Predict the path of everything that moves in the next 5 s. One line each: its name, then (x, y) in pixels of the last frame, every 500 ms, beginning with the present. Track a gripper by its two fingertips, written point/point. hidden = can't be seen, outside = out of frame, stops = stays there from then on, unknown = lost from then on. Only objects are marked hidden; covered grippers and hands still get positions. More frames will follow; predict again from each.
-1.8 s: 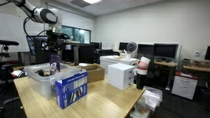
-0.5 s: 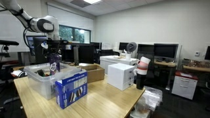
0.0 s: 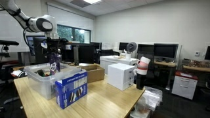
gripper: (59, 59)/(48, 60) (58, 60)/(47, 61) (58, 58)/(47, 60) (57, 58)/(46, 59) (55, 60)/(48, 60) (53, 60)/(51, 60) (52, 60)/(51, 60) (52, 60)/(52, 60) (53, 58)/(53, 58) (53, 57)/(52, 57) (53, 59)/(47, 59)

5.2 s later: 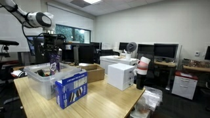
purple snack bag: (55, 68) (55, 68) (54, 69) (54, 70) (53, 71) (53, 71) (53, 71) (53, 71) (52, 72) stops
gripper: (54, 59)/(45, 59) (57, 60)/(45, 60) (57, 65)/(45, 65) (56, 66)/(44, 66) (58, 68)/(46, 69) (59, 69)/(47, 70) (59, 68)/(46, 69) (56, 67)/(44, 68) (54, 70)/(41, 71) (56, 72)/(43, 73) (56, 73)/(44, 75)

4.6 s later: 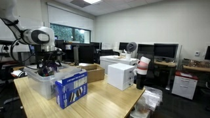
purple snack bag: (52, 73) (52, 73) (52, 73) (52, 73) (52, 71) (52, 70) (53, 66) (57, 60) (64, 53) (72, 48) (79, 45)
gripper: (56, 73)/(43, 74) (56, 73)/(44, 75) (55, 75)/(46, 76) (52, 75)/(49, 76) (49, 76)/(48, 76) (49, 74)/(49, 74) (51, 68)/(50, 68) (54, 61)/(53, 61) (61, 55)/(61, 55) (71, 50)/(71, 50) (78, 47)/(78, 47)

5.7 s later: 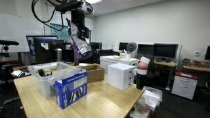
purple snack bag: (79, 42) (74, 43) (71, 43) (70, 44) (71, 46) (72, 50) (73, 54) (73, 59) (73, 67) (70, 77) (69, 84)
gripper: (78, 45)/(78, 45) (75, 47)/(74, 47) (72, 48)/(72, 48) (72, 48)/(72, 48) (72, 48)/(72, 48) (72, 49)/(72, 49) (73, 55)/(73, 55) (75, 60)/(75, 60) (76, 67)/(76, 67) (70, 77)/(70, 77) (70, 84)/(70, 84)

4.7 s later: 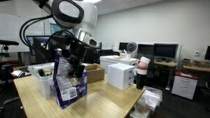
purple snack bag: (69, 81) (70, 85) (70, 87) (70, 88) (70, 90) (73, 95) (73, 96) stops
gripper: (69, 81)/(69, 81) (70, 84)/(70, 84) (70, 84)/(70, 84) (70, 85)/(70, 85) (71, 89)/(71, 89) (74, 93)/(74, 93) (74, 96)/(74, 96) (74, 96)/(74, 96) (74, 96)/(74, 96) (75, 97)/(73, 95) (76, 99)/(71, 91)

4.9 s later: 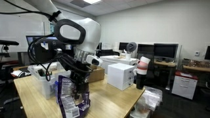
purple snack bag: (73, 97) (73, 97) (73, 96) (73, 96) (73, 95) (73, 95) (73, 93) stops
gripper: (76, 99)/(72, 92) (79, 95)/(71, 86) (82, 82)/(73, 76) (84, 71)/(74, 67) (78, 65)/(68, 63) (73, 65)/(62, 64) (71, 67)/(62, 66) (67, 69)/(63, 68) (62, 68)/(62, 67) (55, 65)/(55, 65) (55, 67)/(51, 66)

